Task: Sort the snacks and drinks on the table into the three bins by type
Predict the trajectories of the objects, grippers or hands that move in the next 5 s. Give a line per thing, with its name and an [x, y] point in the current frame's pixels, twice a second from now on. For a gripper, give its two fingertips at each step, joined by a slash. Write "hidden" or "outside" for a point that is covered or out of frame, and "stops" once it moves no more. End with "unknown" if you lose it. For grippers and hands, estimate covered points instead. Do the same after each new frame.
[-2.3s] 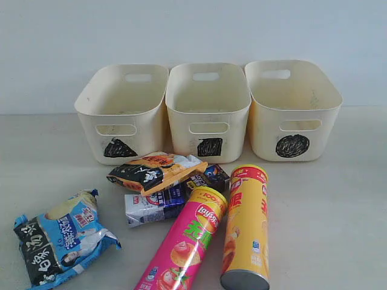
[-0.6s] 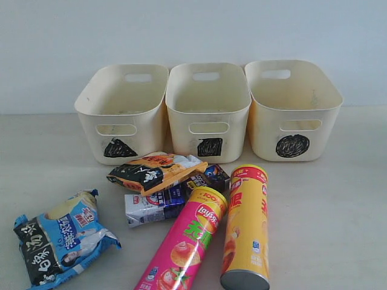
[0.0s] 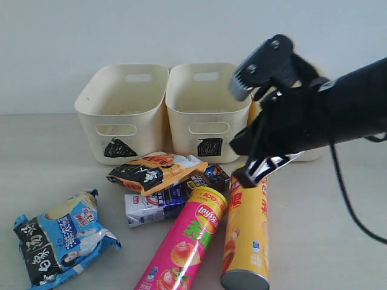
orange snack bag: [157, 172] [157, 172] [157, 172] [158, 172] [163, 169] [167, 169] [167, 171] [166, 171] [166, 169] [163, 165] [159, 153]
pink chip can: [183, 247] [183, 247] [183, 247] [183, 247] [183, 247] [188, 248] [191, 249] [190, 249] [189, 248] [235, 248] [271, 249]
yellow chip can: [247, 228] [247, 228] [247, 228] [247, 228] [247, 228] [252, 228] [254, 229] [253, 229] [252, 228] [289, 224] [320, 219]
robot's right gripper: [239, 146]/[240, 144] [146, 184]/[174, 145] [124, 185]/[150, 149] [128, 195]/[149, 159] [141, 186]/[160, 155] [152, 190]/[163, 158] [172, 200]/[171, 155] [178, 197]/[170, 154] [174, 191]/[163, 150] [168, 180]/[164, 163] [172, 172]/[167, 156]

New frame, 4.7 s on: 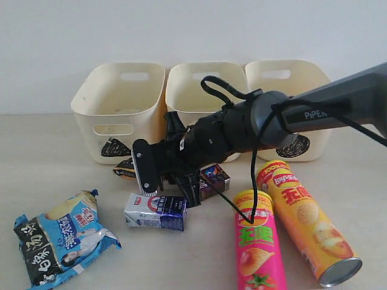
orange snack bag: [162, 163] [158, 146] [214, 85] [262, 62] [278, 82] [281, 106] [278, 110] [277, 112] hidden hidden hidden
pink chip can: [259, 248] [280, 249] [269, 248] [241, 248] [218, 247] [219, 247] [239, 248] [246, 248] [232, 247] [227, 247] [230, 247]
yellow chip can: [307, 222] [329, 217] [354, 208] [370, 201] [379, 198] [373, 200] [355, 207] [344, 211] [346, 211] hidden hidden
robot's right gripper: [167, 178]/[163, 161] [160, 161]/[154, 143] [181, 87]/[180, 64] [306, 47]/[318, 34] [283, 71]/[294, 63] [275, 85]/[307, 63] [312, 57]/[314, 55] [317, 78]/[317, 78] [257, 119]/[257, 119] [158, 187]/[163, 179] [75, 214]/[113, 190]

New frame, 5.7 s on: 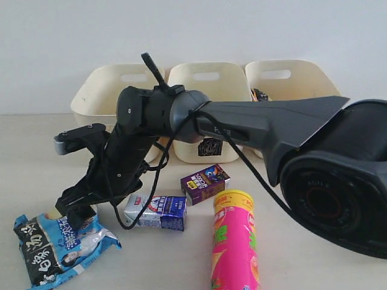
blue snack bag: [63, 240] [63, 241] [75, 228] [137, 161] [200, 95] [263, 80] [300, 79] [299, 91] stops
pink chip can: [235, 248] [231, 247] [228, 247] [227, 247] [226, 247] [227, 247] [227, 247] [226, 247] [231, 247] [233, 247] [230, 247]
yellow chip can: hidden hidden [354, 208] [354, 208] [354, 208] [363, 204] [370, 200] stops
robot's right gripper: [73, 223]/[108, 203] [67, 231]/[97, 213] [76, 211]/[77, 210] [82, 150]/[83, 150] [207, 79]/[207, 79] [311, 40]/[311, 40] [313, 62]/[319, 62] [301, 57]/[333, 58] [295, 50]/[308, 44] [240, 110]/[240, 110] [145, 216]/[159, 169]

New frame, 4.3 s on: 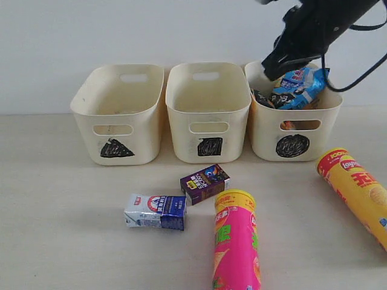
blue and white milk carton: [155, 212] [155, 212] [155, 212] [155, 209] [151, 186] [174, 127] [206, 61] [210, 67] [206, 92] [187, 117] [186, 117]
robot's right gripper: [267, 76]/[267, 76] [184, 179]/[193, 145] [148, 234]/[160, 187] [153, 225]/[159, 197] [149, 217]/[154, 197] [151, 122]/[163, 101] [202, 63]/[220, 50] [194, 76]/[210, 65] [209, 80]/[226, 71] [204, 80]/[230, 66] [223, 119]/[241, 94]

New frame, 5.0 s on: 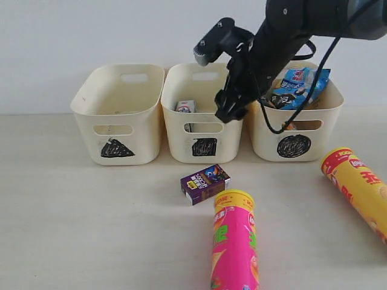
purple juice box: [206, 184] [206, 184] [206, 184] [206, 184] [202, 182] [193, 173] [175, 141] [183, 62] [211, 58] [215, 72] [215, 102]
pink chip can: [235, 248] [235, 248] [235, 248] [235, 248] [232, 247] [228, 246] [226, 246] [239, 247] [234, 246] stops
robot's right gripper: [223, 119]/[241, 94] [191, 176]/[192, 149] [202, 202]/[187, 176] [204, 196]/[188, 170] [206, 206]/[190, 181] [194, 196]/[183, 178] [165, 158]/[161, 135] [164, 64]/[185, 47] [196, 53]/[218, 48] [204, 63]/[224, 59] [196, 76]/[223, 70]

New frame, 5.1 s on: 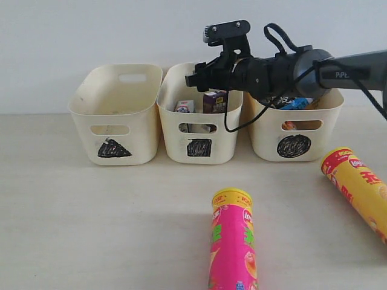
purple juice box: [215, 110] [201, 119] [204, 119] [204, 119] [204, 119] [204, 119] [204, 119] [204, 119] [204, 119] hidden hidden
robot's left gripper: outside outside outside outside outside outside [55, 48]/[58, 48] [168, 81]/[171, 82] [247, 101]/[249, 102] [288, 133]/[291, 135] [193, 118]/[194, 120]
robot's right gripper: [195, 76]/[224, 69] [242, 76]/[242, 76] [346, 92]/[346, 92] outside outside outside outside outside outside outside outside

